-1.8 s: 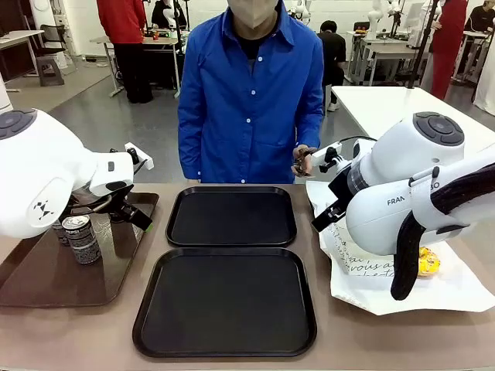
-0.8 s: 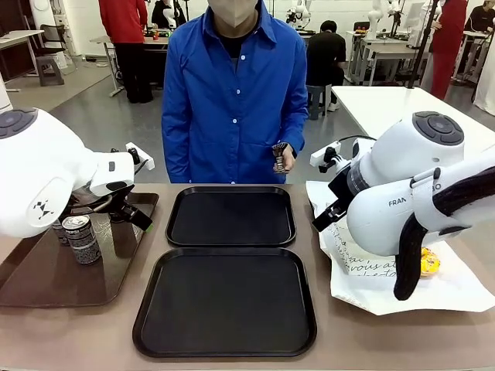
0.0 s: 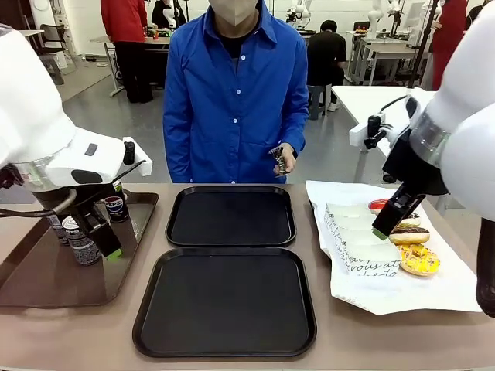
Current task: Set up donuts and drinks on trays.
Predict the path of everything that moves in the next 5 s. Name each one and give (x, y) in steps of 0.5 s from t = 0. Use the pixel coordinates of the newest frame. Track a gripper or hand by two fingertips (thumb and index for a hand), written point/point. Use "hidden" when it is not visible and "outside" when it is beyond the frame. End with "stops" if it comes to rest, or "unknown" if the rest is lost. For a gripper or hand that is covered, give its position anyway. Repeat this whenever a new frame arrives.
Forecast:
red glazed donut: (386, 208) (386, 208) (386, 208) (386, 208) (386, 208) (386, 208) (387, 204) (385, 185) (376, 147) (336, 137) (281, 141)
white paper donut holder: (348, 216) (348, 216) (348, 216) (348, 216) (348, 216) (348, 216) (348, 216) (348, 216) (348, 216) (284, 185) (250, 173)
metal tongs: (278, 161) (277, 162) (277, 162) (277, 162) (322, 162) (380, 173) (396, 178) (385, 169) (366, 150) (342, 144) (307, 144)
hand on the left: outside outside outside outside outside (202, 187)/(196, 196) (224, 175)/(219, 182) (268, 174)/(268, 183) (326, 204)/(332, 217) (266, 172)/(273, 187) (234, 161)/(239, 174)
hand on the right: (278, 160)/(283, 171) (277, 161)/(282, 172) (277, 161)/(282, 172) (278, 161)/(282, 172) (318, 157)/(326, 170) (373, 164)/(388, 174) (389, 172)/(406, 178) (379, 166)/(393, 173) (360, 148)/(369, 158) (343, 141)/(344, 154) (311, 141)/(309, 152)
robot's left gripper: (115, 256)/(92, 225) (128, 240)/(104, 217) (49, 144)/(49, 160) outside outside outside outside outside outside outside (73, 166)/(30, 179)
robot's right gripper: (406, 207)/(377, 235) (400, 214)/(371, 233) (484, 240)/(471, 220) outside outside outside stops

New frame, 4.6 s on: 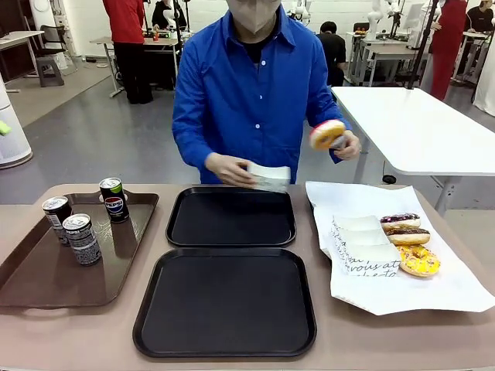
red glazed donut: (327, 134) (269, 143) (235, 160) (240, 197) (261, 271) (273, 315) stops
white paper donut holder: (268, 177) (246, 172) (235, 179) (244, 212) (264, 282) (276, 323) stops
metal tongs: (336, 142) (299, 145) (286, 142) (305, 134) (308, 137) (305, 139) (293, 139) (282, 139) (278, 141) (313, 147) (415, 175)
hand on the left: (251, 164)/(258, 179) (230, 160)/(235, 172) (217, 166)/(221, 177) (220, 191)/(223, 204) (231, 233)/(230, 247) (230, 248)/(226, 262) (209, 223)/(205, 236) (187, 199)/(183, 209) (178, 185)/(173, 193) (193, 185)/(187, 194) (194, 185)/(189, 195)
hand on the right: (340, 140)/(338, 153) (304, 142)/(302, 152) (290, 142)/(287, 152) (304, 142)/(298, 153) (303, 144)/(297, 155) (299, 145)/(292, 157) (289, 145)/(283, 158) (278, 145)/(273, 159) (276, 147)/(271, 161) (313, 152)/(310, 165) (407, 169)/(429, 181)
robot's left gripper: (1, 134)/outside (86, 175)/(44, 184) (102, 214)/(62, 211) (101, 217)/(61, 214) (98, 208)/(58, 207) (97, 219)/(56, 219) (99, 223)/(58, 224) (97, 230)/(65, 232) (94, 231)/(72, 232) (94, 231)/(71, 232) (90, 223)/(63, 224)

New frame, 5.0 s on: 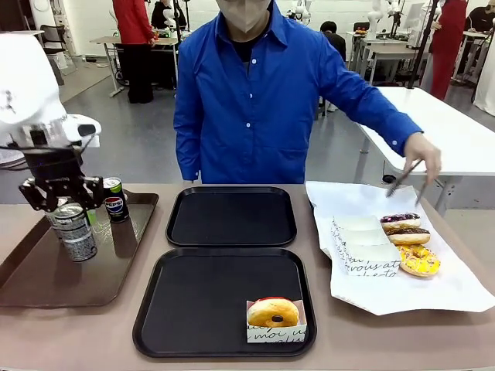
purple glazed donut: (399, 222) (395, 201) (391, 181) (384, 160) (373, 147) (350, 139) (282, 139) (237, 153) (231, 162) (262, 199) (264, 209)
white paper donut holder: (357, 230) (355, 230) (354, 230) (353, 230) (355, 230) (304, 191) (234, 176) (231, 172) (232, 172) (262, 210) (265, 219)
black Pepsi can: (76, 232) (98, 227) (121, 223) (152, 222) (186, 257) (191, 273) stops
metal tongs: (415, 175) (403, 172) (391, 170) (373, 164) (359, 153) (346, 148) (299, 146) (275, 149) (271, 145) (302, 137) (302, 138)
hand on the left: (194, 185)/(189, 195) (217, 177)/(215, 186) (241, 169)/(240, 178) (283, 175)/(284, 184) (330, 213)/(333, 226) (286, 179)/(291, 193) (218, 166)/(221, 177) (215, 165)/(220, 175) (216, 160)/(219, 169) (245, 194)/(247, 208) (225, 187)/(225, 197)
hand on the right: (407, 169)/(429, 181) (394, 167)/(413, 178) (381, 165)/(397, 176) (363, 161)/(374, 171) (350, 152)/(357, 162) (343, 149)/(343, 159) (308, 145)/(302, 158) (282, 145)/(278, 155) (279, 142)/(278, 156) (300, 145)/(295, 156) (300, 147)/(294, 158)
robot's left gripper: (90, 223)/(63, 224) (67, 219)/(36, 219) (83, 220)/(54, 219) (168, 212)/(142, 207) (204, 250)/(181, 243) (212, 268)/(185, 258) (216, 261)/(180, 247) (201, 245)/(164, 229) (191, 225)/(152, 211) (170, 195)/(129, 187) (53, 170)/(5, 176)

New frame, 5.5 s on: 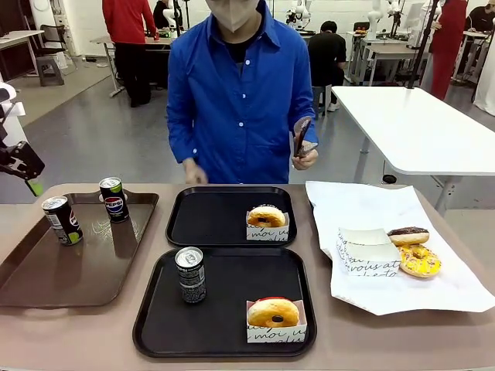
chocolate glazed donut: (408, 237) (408, 237) (408, 237) (408, 237) (408, 237) (408, 237) (398, 201) (379, 170) (362, 151) (357, 141) (322, 123)
white paper donut holder: (364, 244) (364, 244) (364, 244) (364, 244) (364, 244) (364, 244) (364, 244) (364, 244) (364, 244) (350, 219) (250, 171)
black and lime Pepsi can: (63, 221) (63, 221) (63, 221) (63, 221) (63, 221) (63, 221) (63, 221) (62, 221) (61, 220) (49, 200) (38, 195)
metal tongs: (302, 139) (282, 135) (277, 134) (341, 155) (406, 177) (443, 198) (413, 178) (370, 166) (344, 159) (341, 153) (319, 140)
hand on the left: (206, 179)/(202, 187) (177, 183)/(173, 192) outside outside (194, 185)/(189, 194) (198, 185)/(193, 192) (218, 169)/(215, 179) (274, 173)/(273, 185) (329, 209)/(328, 224) (335, 200)/(337, 220) (238, 156)/(238, 171)
hand on the right: (299, 149)/(294, 161) (279, 144)/(274, 157) (274, 142)/(270, 156) (337, 157)/(344, 170) (400, 171)/(419, 184) (437, 190)/(456, 208) (410, 174)/(428, 187) (364, 163)/(376, 173) (332, 157)/(339, 166) (328, 151)/(333, 162) (315, 145)/(312, 155)
robot's left gripper: (37, 194)/outside (40, 191)/outside (58, 185)/(18, 189) (72, 189)/(34, 193) (82, 197)/(45, 201) (81, 200)/(45, 203) (80, 209)/(44, 212) (73, 217)/(49, 218) (63, 220)/(58, 220) (64, 196)/(39, 196) (46, 188)/(19, 188)

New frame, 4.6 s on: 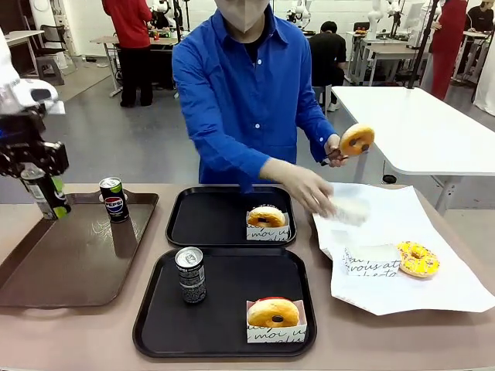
chocolate glazed donut: (357, 140) (313, 119) (232, 128) (238, 147) (243, 166) (263, 192) (268, 198) stops
white paper donut holder: (346, 210) (227, 162) (216, 163) (229, 170) (243, 177) (262, 198) (266, 203) stops
black and lime Pepsi can: (46, 193) (36, 196) (48, 185) (98, 183) (147, 182) (93, 206) (51, 219) (44, 224) (59, 215) (77, 204) (96, 192)
metal tongs: (342, 151) (313, 137) (264, 138) (279, 134) (295, 131) (305, 129) (305, 128) (286, 126) (288, 128) (298, 130) (307, 133)
hand on the left: (333, 191)/(336, 212) (214, 148)/(213, 161) (205, 148)/(204, 161) (217, 157)/(218, 169) (229, 166)/(232, 177) (245, 188)/(251, 199) (203, 184)/(200, 192) (180, 183)/(175, 191) (189, 176)/(185, 184) (205, 167)/(200, 174) (220, 158)/(216, 164)
hand on the right: (328, 151)/(333, 162) (312, 143)/(307, 154) (271, 135)/(270, 146) (283, 136)/(279, 147) (294, 137)/(288, 149) (302, 133)/(297, 147) (298, 132)/(294, 147) (281, 130)/(277, 146) (284, 131)/(279, 148) (292, 133)/(287, 150) (301, 135)/(295, 152)
robot's left gripper: (57, 189)/(32, 190) (49, 190)/(22, 190) (61, 181)/(35, 179) (114, 165)/(92, 162) (163, 177)/(145, 173) (107, 199)/(91, 196) (52, 218)/(33, 214) (53, 220)/(35, 216) (53, 221)/(34, 216) (54, 220)/(36, 216) (106, 187)/(88, 184)

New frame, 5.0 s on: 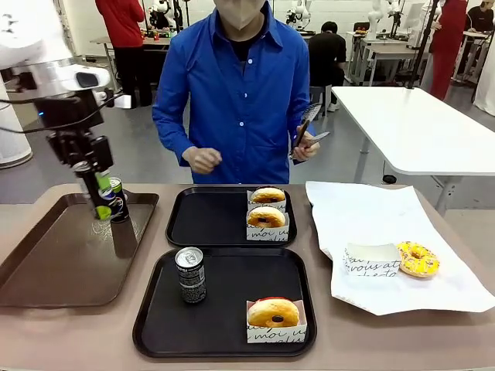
yellow sprinkled donut: (418, 260) (417, 259) (416, 259) (416, 259) (416, 259) (415, 260) (356, 223) (297, 187) (238, 150) (265, 219) (273, 262)
white paper donut holder: (372, 260) (354, 236) (337, 211) (265, 172) (218, 160) (219, 161) (226, 161) (233, 161) (241, 162) (267, 236) (270, 269)
black and lime Pepsi can: (96, 192) (82, 203) (67, 214) (35, 233) (46, 226) (76, 209) (103, 204) (130, 199) (158, 194) (44, 224) (32, 222)
metal tongs: (307, 133) (320, 140) (333, 147) (358, 172) (401, 216) (405, 223) (362, 191) (320, 158) (278, 126) (319, 126) (320, 128)
hand on the left: (220, 158)/(216, 164) (255, 171)/(253, 182) (289, 185)/(290, 200) (247, 165)/(249, 179) (211, 151)/(207, 164) (213, 151)/(207, 165) (216, 151)/(214, 163) (219, 151)/(221, 162) (222, 151)/(227, 161) (244, 219)/(247, 239) (250, 250)/(244, 277)
hand on the right: (301, 135)/(295, 152) (309, 140)/(312, 155) (318, 145)/(329, 158) (339, 161)/(354, 176) (381, 197)/(398, 207) (384, 209)/(397, 221) (351, 183)/(360, 194) (319, 157)/(323, 167) (286, 131)/(285, 140) (310, 130)/(304, 144) (312, 131)/(306, 145)
robot's left gripper: (106, 187)/(88, 184) (141, 172)/(123, 167) (133, 186)/(118, 181) (40, 229)/(28, 221) (51, 223)/(38, 215) (78, 209)/(63, 202) (129, 186)/(114, 178) (159, 188)/(145, 181) (166, 194)/(151, 188) (54, 218)/(42, 212) (35, 219)/(23, 212)

